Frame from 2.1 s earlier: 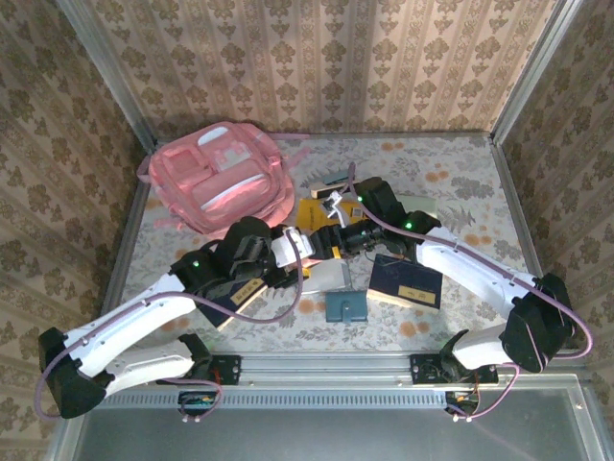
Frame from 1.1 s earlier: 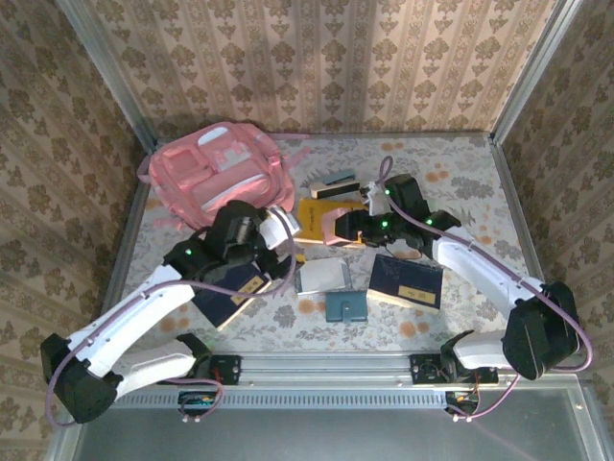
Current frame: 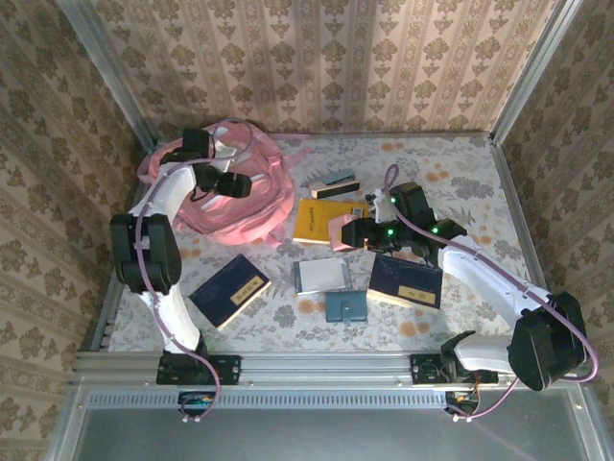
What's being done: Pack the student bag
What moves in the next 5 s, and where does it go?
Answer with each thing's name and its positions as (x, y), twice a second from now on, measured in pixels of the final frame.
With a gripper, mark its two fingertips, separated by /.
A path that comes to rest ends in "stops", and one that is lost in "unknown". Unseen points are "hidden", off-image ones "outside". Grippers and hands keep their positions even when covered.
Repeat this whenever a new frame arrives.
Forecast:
pink backpack: (221, 181) (221, 181) (221, 181) (222, 181) (227, 186) (235, 184) (245, 181) (249, 175) (237, 179) (249, 179) (261, 179)
pink wallet: (344, 232) (341, 233) (340, 233) (342, 233) (338, 222) (319, 207) hidden hidden hidden hidden hidden
robot's left gripper: (226, 187)/(247, 190) (230, 188)/(248, 192) (242, 194)/(249, 195) (244, 192)/(245, 192) (214, 141)/(214, 141) (219, 135)/(219, 134) (224, 127)/(225, 127) (226, 121)/(226, 120) (206, 126)/(206, 126) (203, 127)/(203, 126) (222, 120)/(223, 120)
robot's right gripper: (339, 237)/(352, 240) (336, 239)/(347, 241) (335, 240)/(346, 242) (336, 239)/(349, 242) (338, 230)/(351, 233) (297, 197)/(309, 202) (258, 169)/(270, 175) (216, 189)/(239, 198) (229, 190)/(259, 193) (261, 182)/(292, 182) (279, 177)/(310, 172)

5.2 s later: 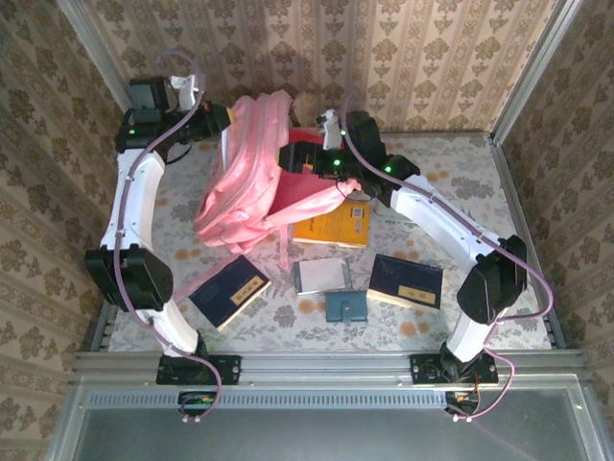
pink backpack: (266, 179) (236, 170) (239, 194) (237, 196) (235, 199) (235, 199) (235, 199) (235, 199) (235, 199) (240, 197) (257, 196)
pale green glasses case: (406, 208) (406, 208) (406, 208) (406, 208) (406, 208) (406, 217) (399, 227) (396, 228) (395, 227) (399, 217) (397, 191)
robot's left gripper: (232, 116)/(232, 116) (210, 114)/(211, 114) (228, 148)/(229, 148) (221, 155)/(222, 155) (223, 156)/(224, 156) (226, 154)/(227, 154) (226, 154)/(227, 154) (228, 154)/(228, 154) (228, 155)/(228, 154) (232, 154)/(233, 154) (240, 140)/(240, 140)
robot's right gripper: (279, 158)/(305, 163) (284, 156)/(307, 158) (345, 190)/(380, 191) (394, 187)/(425, 201) (392, 166)/(420, 178) (394, 195)/(420, 209) (386, 210)/(414, 223) (380, 223)/(412, 224) (376, 231)/(407, 230) (386, 229)/(408, 228) (390, 192)/(411, 197)

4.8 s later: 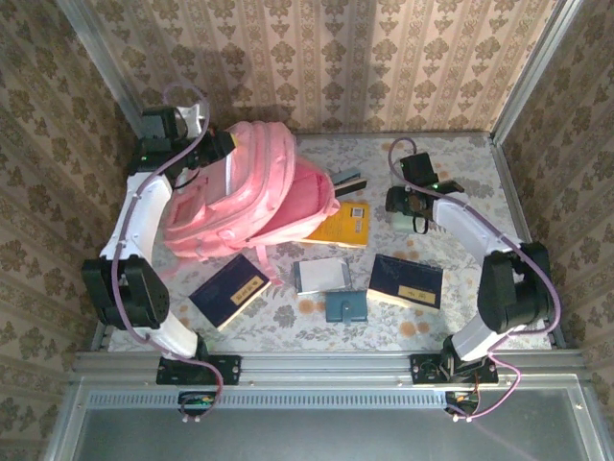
pink backpack: (248, 195) (264, 193) (268, 186) (274, 183) (266, 178) (259, 180) (237, 182) (225, 200) stops
pale green glasses case: (405, 202) (370, 186) (315, 188) hidden hidden hidden hidden hidden hidden hidden hidden
robot's left gripper: (236, 141)/(237, 141) (245, 140)/(245, 140) (255, 133)/(255, 132) (260, 129)/(260, 129) (236, 120)/(236, 120) (211, 125)/(211, 125) (214, 128)/(215, 128) (208, 152)/(208, 152) (219, 158)/(220, 158) stops
robot's right gripper: (394, 203)/(416, 206) (360, 181)/(376, 189) (303, 182)/(318, 194) (256, 174)/(279, 193) (249, 176)/(276, 189) (280, 162)/(307, 170) (310, 142)/(331, 155) (341, 168)/(356, 181) (344, 185)/(354, 197) (342, 178)/(350, 191) (346, 184)/(348, 188)

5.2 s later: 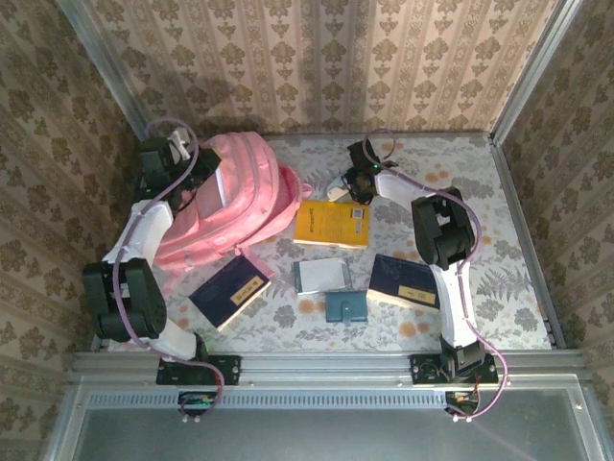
pink backpack: (225, 203) (241, 192) (260, 184) (263, 180) (257, 180) (257, 179) (252, 186) (247, 193) (244, 199) stops
blue and cream stapler: (347, 183) (355, 175) (336, 164) (298, 187) hidden hidden hidden hidden hidden hidden hidden
robot's left gripper: (219, 156)/(220, 155) (227, 132)/(228, 132) (239, 126)/(239, 126) (243, 124)/(243, 123) (244, 125)/(244, 125) (232, 125)/(232, 124) (229, 132)/(229, 131) (231, 143)/(232, 143) (230, 154)/(243, 150) (294, 208)/(309, 214) (339, 276)/(350, 284)
robot's right gripper: (351, 186)/(353, 189) (365, 173)/(367, 175) (345, 166)/(347, 168) (298, 184)/(300, 186) (244, 187)/(255, 196) (247, 186)/(270, 196) (304, 179)/(326, 188) (329, 184)/(353, 187) (354, 240)/(380, 238) (364, 287)/(377, 285) (369, 321)/(369, 321)

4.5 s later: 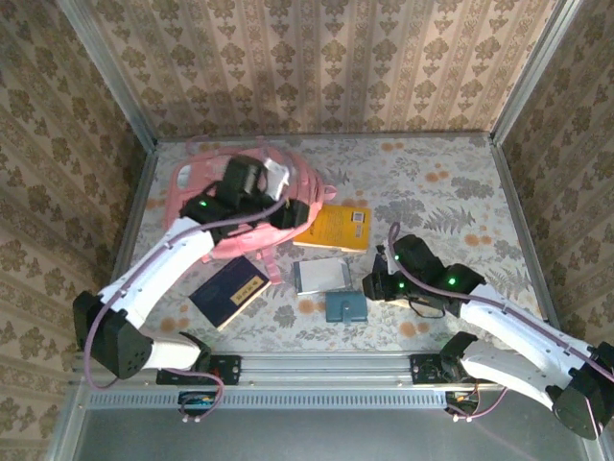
teal wallet: (346, 306) (345, 304) (344, 302) (345, 301) (349, 301) (351, 301) (351, 300) (351, 298) (350, 296) (340, 252) (337, 249)
robot's left gripper: (294, 206)/(309, 212) (338, 276)/(350, 283) (339, 289)/(350, 296) (335, 295)/(345, 301) (327, 302)/(339, 307) (330, 302)/(342, 307) (337, 299)/(348, 303) (338, 303)/(344, 305) (339, 298)/(339, 298) (326, 258)/(326, 258) (320, 256)/(320, 256)
robot's right gripper: (364, 286)/(377, 284) (369, 321)/(369, 321) (362, 320)/(363, 320) (366, 303)/(367, 303) (371, 284)/(372, 284) (372, 306)/(373, 306) (368, 307)/(369, 307) (368, 307)/(369, 307) (365, 299)/(381, 300) (359, 266)/(380, 265) (337, 253)/(350, 254)

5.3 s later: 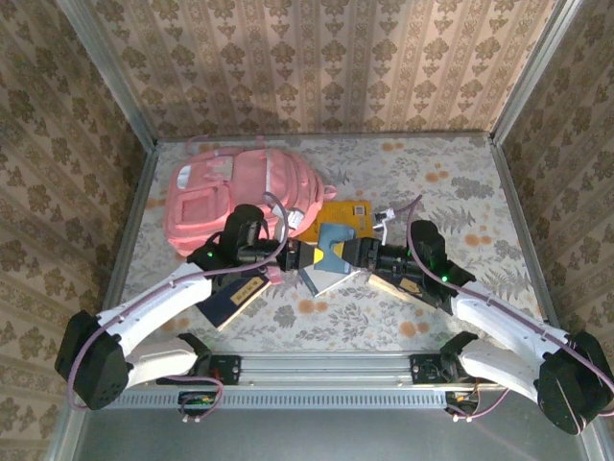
pink backpack: (244, 202) (244, 202) (244, 202) (244, 202) (244, 203) (249, 203) (257, 202) (264, 201) (265, 198) stops
teal wallet: (335, 248) (334, 247) (352, 246) (360, 253) (361, 255) (360, 244) (359, 231) (358, 218) (332, 203) (309, 190) hidden
robot's left gripper: (321, 255)/(321, 255) (320, 254)/(321, 254) (286, 220)/(298, 220) (258, 177)/(270, 171) (271, 173)/(278, 169) (282, 178)/(283, 178) (274, 165)/(275, 165) (255, 160)/(256, 160) (255, 154)/(256, 154) (256, 150)/(256, 150) (254, 147)/(254, 147)
robot's right gripper: (335, 248)/(342, 250) (337, 246)/(338, 247) (356, 246)/(357, 246) (363, 253)/(365, 253) (362, 252)/(364, 252) (363, 253)/(365, 253) (368, 246)/(370, 246) (360, 217)/(362, 217) (334, 202)/(335, 203) (302, 188)/(303, 189) (249, 201)/(252, 203)

